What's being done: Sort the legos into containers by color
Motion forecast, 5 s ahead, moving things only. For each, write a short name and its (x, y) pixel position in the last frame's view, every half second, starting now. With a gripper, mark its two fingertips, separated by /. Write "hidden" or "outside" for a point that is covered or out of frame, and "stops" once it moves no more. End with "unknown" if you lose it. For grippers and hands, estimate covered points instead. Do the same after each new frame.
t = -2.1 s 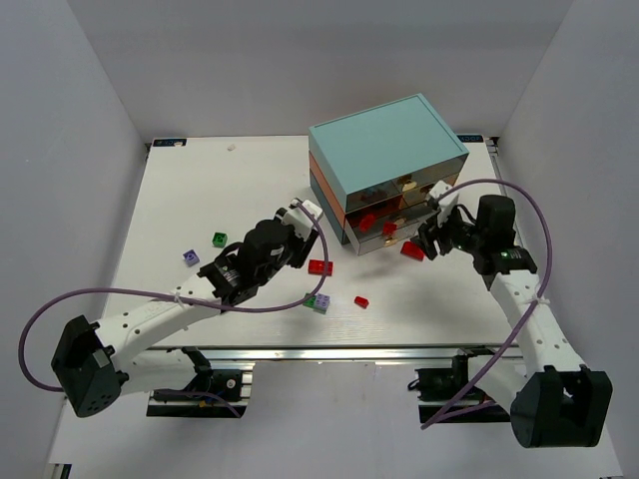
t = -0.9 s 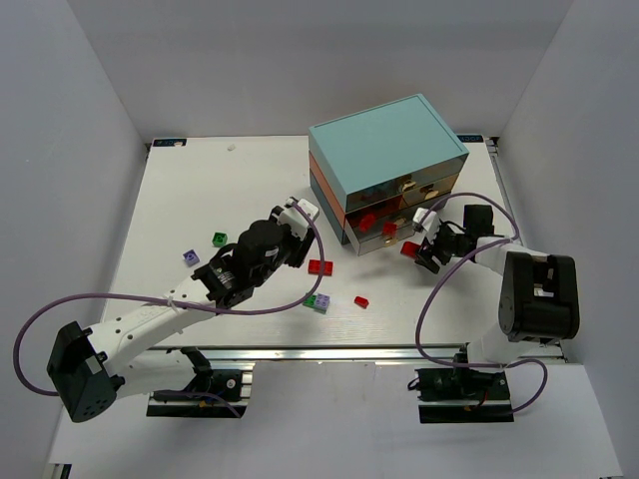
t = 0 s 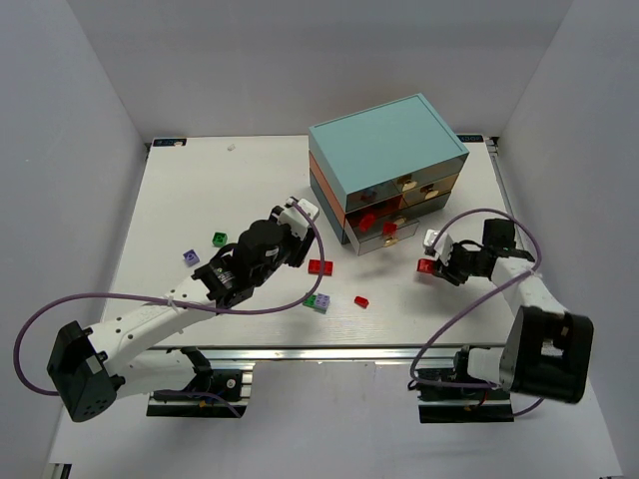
wide red lego brick: (429, 267) (406, 236) (390, 222) stops
square red lego brick: hidden hidden hidden (299, 256) (299, 256) (299, 256) (313, 237) (334, 229) hidden (363, 236) (364, 235)
robot's left gripper: (292, 226)/(309, 238) (295, 232)/(312, 244) (294, 238)/(313, 253) (295, 234)/(310, 242) (292, 234)/(310, 238) (293, 247)/(308, 250) (296, 242)/(307, 245) (339, 236)/(347, 245) (361, 213)/(370, 223) (364, 204)/(377, 216) (324, 211)/(327, 213)
robot's right gripper: (433, 272)/(436, 261) (416, 235)/(419, 222) (389, 221)/(393, 207) (402, 210)/(410, 196) (396, 258)/(412, 236) (400, 254)/(419, 233) (407, 246)/(413, 238) (410, 242)/(410, 242) (410, 242)/(410, 242) (393, 271)/(405, 247) (381, 312)/(381, 285)

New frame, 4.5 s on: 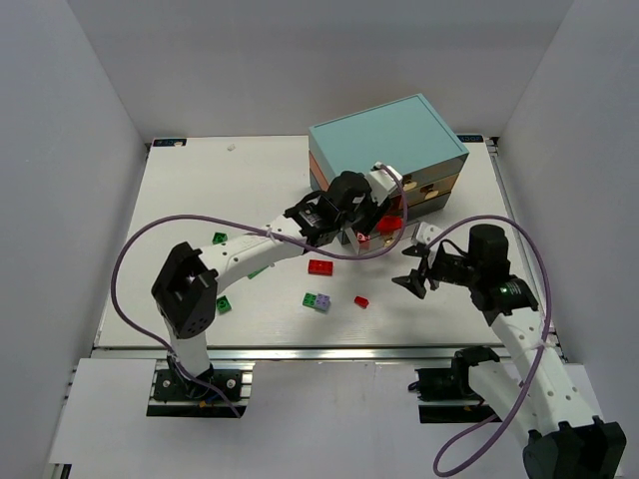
small red lego brick: (361, 301) (361, 301) (361, 301) (361, 301) (355, 276) (355, 234) (364, 212) (371, 215) stops
robot's left gripper: (364, 202)/(378, 216) (304, 211)/(314, 219) (262, 222)/(286, 236) (260, 222)/(284, 236) (260, 225)/(285, 239) (273, 231)/(297, 247) (288, 249)/(312, 268) (308, 250)/(333, 265) (314, 259)/(341, 269) (311, 253)/(340, 261) (304, 249)/(332, 257)
robot's right gripper: (391, 278)/(401, 252) (380, 316)/(379, 289) (368, 321)/(369, 294) (360, 304)/(361, 298) (354, 299)/(354, 294) (366, 235)/(367, 230) (365, 226)/(374, 209) (376, 225)/(386, 210) (374, 241)/(392, 214) (378, 240)/(396, 213) (380, 239)/(397, 213)

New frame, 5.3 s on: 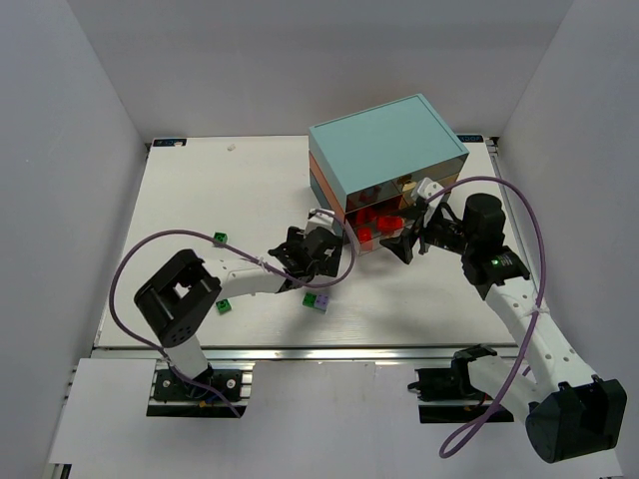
long red lego brick: hidden hidden hidden hidden hidden (345, 229) (367, 223) hidden (372, 226) (372, 225) (366, 217)
clear drawer with gold handle: (377, 224) (377, 224) (377, 224) (377, 224) (377, 224) (377, 224) (377, 224) (377, 224) (377, 224) (377, 223) (371, 212)
robot's left gripper: (301, 253)/(330, 260) (305, 253)/(334, 260) (305, 255)/(330, 261) (306, 256)/(329, 261) (308, 234)/(331, 242) (345, 216)/(369, 224) (362, 212)/(387, 215) (361, 209)/(387, 212) (358, 200)/(374, 202) (272, 217)/(293, 222) (241, 222)/(270, 228)
robot's right gripper: (380, 239)/(397, 213) (382, 241)/(399, 214) (384, 240)/(400, 214) (385, 240)/(401, 214) (393, 227)/(394, 225) (407, 215)/(407, 215) (412, 211)/(412, 211) (414, 212)/(414, 212) (411, 215)/(412, 214) (391, 248)/(391, 248) (381, 235)/(381, 235)

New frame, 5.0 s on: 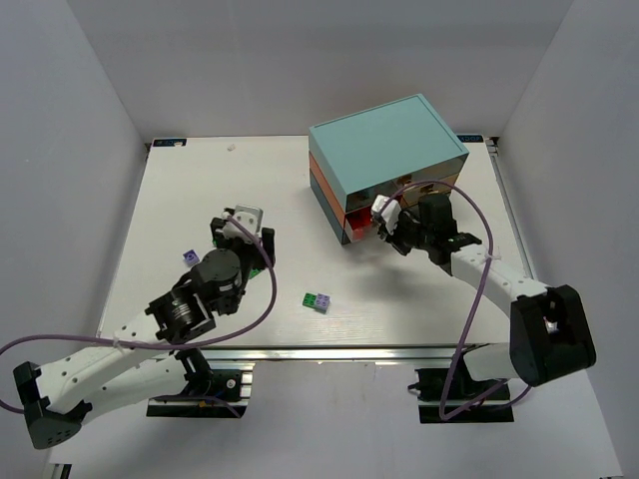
clear drawer with gold handle: (371, 213) (364, 201) stops
clear drawer with gold handle: (419, 179) (419, 179) (419, 179) (419, 179) (420, 180) (428, 191) (435, 202) stops
robot's left gripper: (243, 222)/(272, 229) (239, 221)/(268, 227) (243, 223)/(267, 227) (243, 222)/(267, 228) (243, 222)/(268, 228) (245, 223)/(269, 229) (246, 223)/(272, 230) (246, 224)/(273, 232) (243, 224)/(264, 230) (227, 223)/(251, 226) (227, 223)/(251, 227)
robot's right gripper: (381, 236)/(381, 236) (375, 217)/(375, 217) (395, 223)/(411, 212) (418, 216)/(441, 209) (421, 198)/(435, 193) (427, 207)/(438, 202) (431, 229)/(451, 219) (420, 261)/(426, 250) (354, 306)/(353, 284) (319, 306)/(323, 278) (318, 308)/(322, 287)

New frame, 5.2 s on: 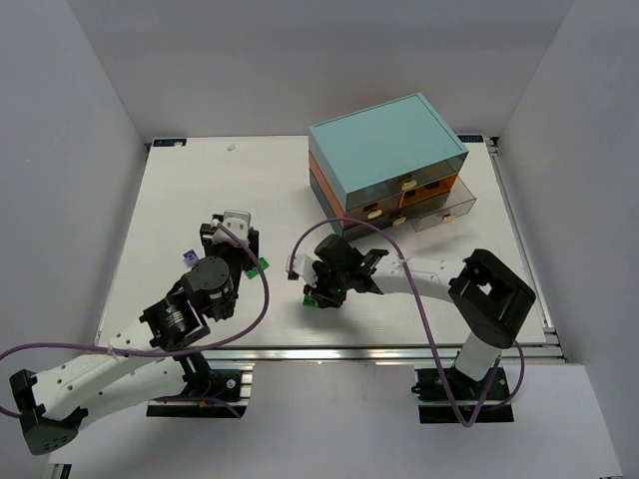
flat green lego plate: (316, 301) (321, 273) (342, 267) (346, 260) (346, 261) (332, 259) (303, 265) (291, 279) (296, 282) stops
square purple lego brick: hidden hidden (350, 266) (354, 261) (354, 262) (361, 255) (383, 228) hidden hidden hidden hidden
robot's left gripper: (227, 223)/(252, 227) (260, 228)/(284, 237) (304, 240)/(332, 256) (320, 254)/(341, 263) (334, 256)/(344, 260) (339, 260)/(341, 260) (300, 263)/(303, 263) (289, 274)/(295, 275) (277, 267)/(301, 269) (254, 258)/(281, 258) (237, 252)/(264, 249)
robot's right gripper: (320, 303)/(321, 295) (326, 278)/(329, 267) (346, 273)/(349, 260) (351, 266)/(353, 253) (352, 268)/(354, 255) (352, 267)/(355, 254) (388, 223)/(396, 212) (414, 207)/(424, 198) (423, 199)/(433, 192) (423, 199)/(438, 189) (428, 196)/(433, 192)

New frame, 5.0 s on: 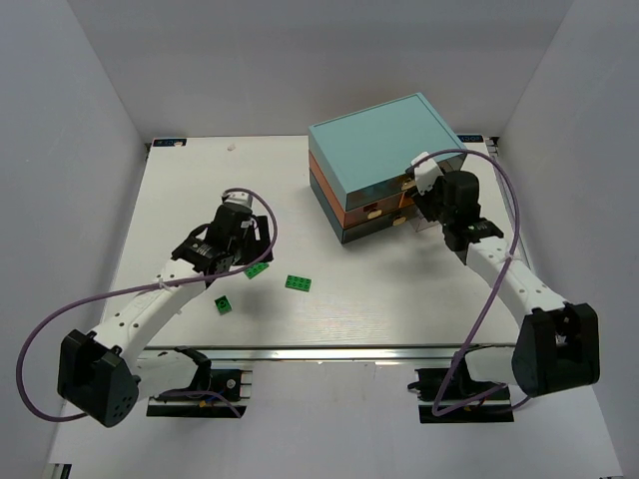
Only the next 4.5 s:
square purple lego brick: hidden (191, 257) (191, 257) (193, 257) (215, 244) (281, 245) (361, 252) hidden hidden hidden
robot's left gripper: (240, 252)/(268, 250) (200, 250)/(217, 244) (179, 262)/(204, 249) (181, 260)/(196, 252) (203, 247)/(212, 242) (276, 239)/(283, 241) (358, 250)/(364, 255) (420, 209)/(429, 215) (436, 199)/(446, 206) (430, 191)/(440, 197)
robot's right gripper: (425, 198)/(439, 189) (389, 229)/(396, 216) (385, 242)/(391, 227) (386, 242)/(392, 227) (391, 237)/(396, 226) (415, 212)/(415, 212) (453, 198)/(453, 198) (481, 192)/(481, 192) (480, 194)/(480, 194) (477, 197)/(477, 197)

